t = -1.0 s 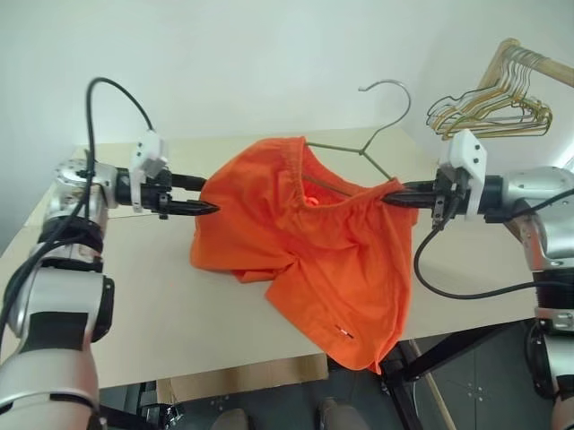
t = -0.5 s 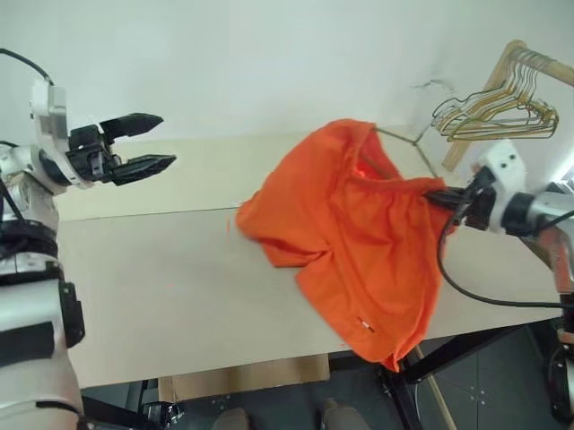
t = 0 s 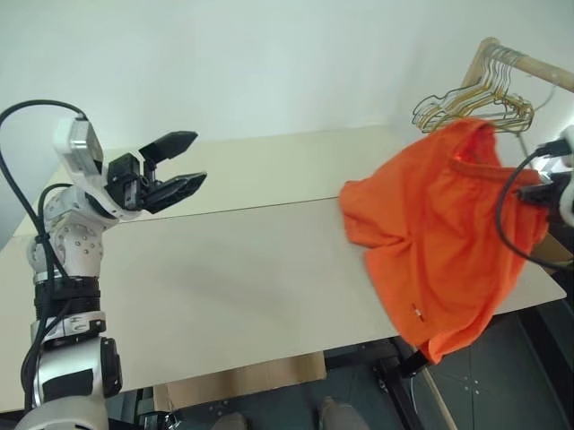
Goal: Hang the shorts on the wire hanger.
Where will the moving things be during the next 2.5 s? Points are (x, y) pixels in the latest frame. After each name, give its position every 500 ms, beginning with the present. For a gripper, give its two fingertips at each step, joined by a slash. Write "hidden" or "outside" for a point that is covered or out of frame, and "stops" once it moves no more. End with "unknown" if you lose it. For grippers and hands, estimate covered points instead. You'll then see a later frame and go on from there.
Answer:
orange shorts: (446, 231) (491, 234) (500, 233) (501, 236) (501, 242) (491, 252)
left gripper: (197, 134)/(207, 174) (194, 129)/(206, 169) (197, 131)/(211, 170) (197, 132)/(212, 171) (202, 133)/(215, 173) (210, 138)/(223, 177)
right gripper: (515, 193)/(519, 189) (547, 178)/(551, 175) outside outside outside outside

